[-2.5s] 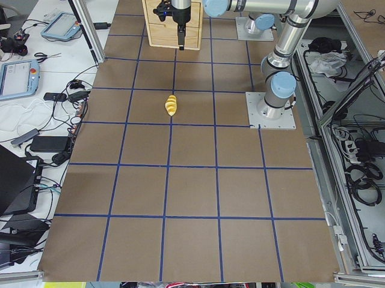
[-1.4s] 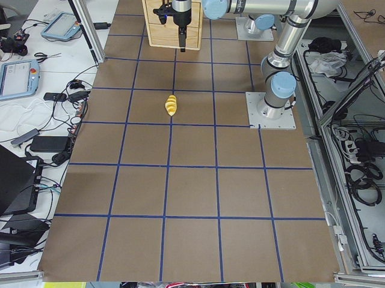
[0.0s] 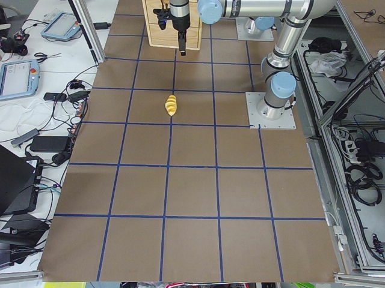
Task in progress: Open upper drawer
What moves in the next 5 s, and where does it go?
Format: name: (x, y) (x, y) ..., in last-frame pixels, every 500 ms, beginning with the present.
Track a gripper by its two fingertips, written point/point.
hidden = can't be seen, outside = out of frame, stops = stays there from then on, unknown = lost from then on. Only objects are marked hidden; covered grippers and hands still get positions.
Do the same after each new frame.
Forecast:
black robot gripper: (183, 55)/(182, 53) (181, 48)/(181, 45) (179, 40)/(179, 38) (176, 34)/(177, 31) (173, 28)/(175, 26) (172, 26)/(175, 24) (174, 25)/(176, 23) (174, 25)/(176, 24) (174, 27)/(177, 25) stops

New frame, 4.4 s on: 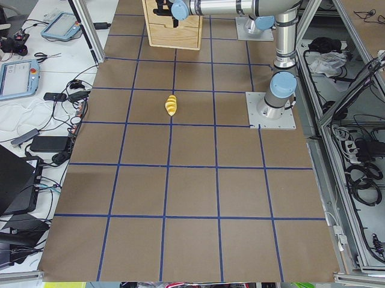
black robot gripper: (174, 28)/(177, 26) (174, 29)/(176, 27) (174, 30)/(176, 28) (173, 31)/(175, 29) (172, 31)/(174, 30) (171, 32)/(173, 30) (170, 33)/(172, 31) (170, 35)/(171, 33) (169, 36)/(170, 34) (168, 37)/(169, 36) (166, 39)/(168, 37)

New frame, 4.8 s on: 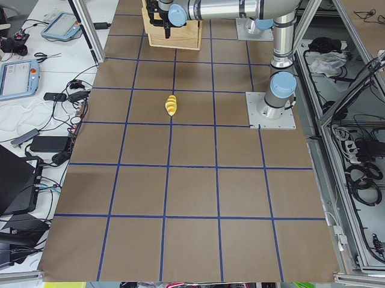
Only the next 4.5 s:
black robot gripper: (167, 38)/(168, 37) (165, 40)/(167, 38) (164, 41)/(165, 39) (163, 42)/(164, 40) (163, 43)/(164, 41) (163, 44)/(163, 42) (166, 41)/(166, 39) (167, 46)/(167, 44) (168, 51)/(168, 49) (168, 55)/(168, 52)

